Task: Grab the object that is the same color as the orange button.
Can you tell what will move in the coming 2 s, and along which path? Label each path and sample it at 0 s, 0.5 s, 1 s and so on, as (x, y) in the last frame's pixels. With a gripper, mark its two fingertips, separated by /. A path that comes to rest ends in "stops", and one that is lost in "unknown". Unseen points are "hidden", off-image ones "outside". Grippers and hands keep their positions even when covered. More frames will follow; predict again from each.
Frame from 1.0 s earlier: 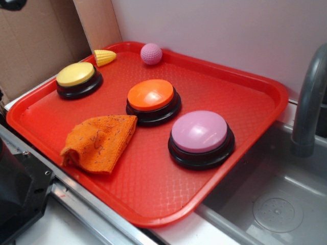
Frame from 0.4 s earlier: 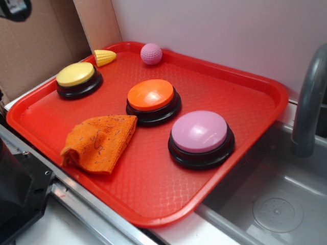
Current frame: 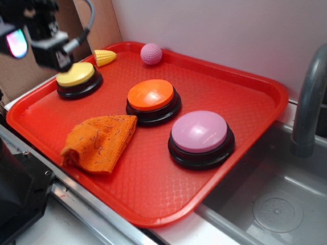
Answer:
orange cloth: (100, 143) (99, 143) (99, 143) (98, 141) (100, 110)
robot's right gripper: (23, 55)/(58, 64) (52, 116)/(96, 122) (72, 144)/(111, 147) (81, 146)/(104, 147) (90, 109)/(103, 112)

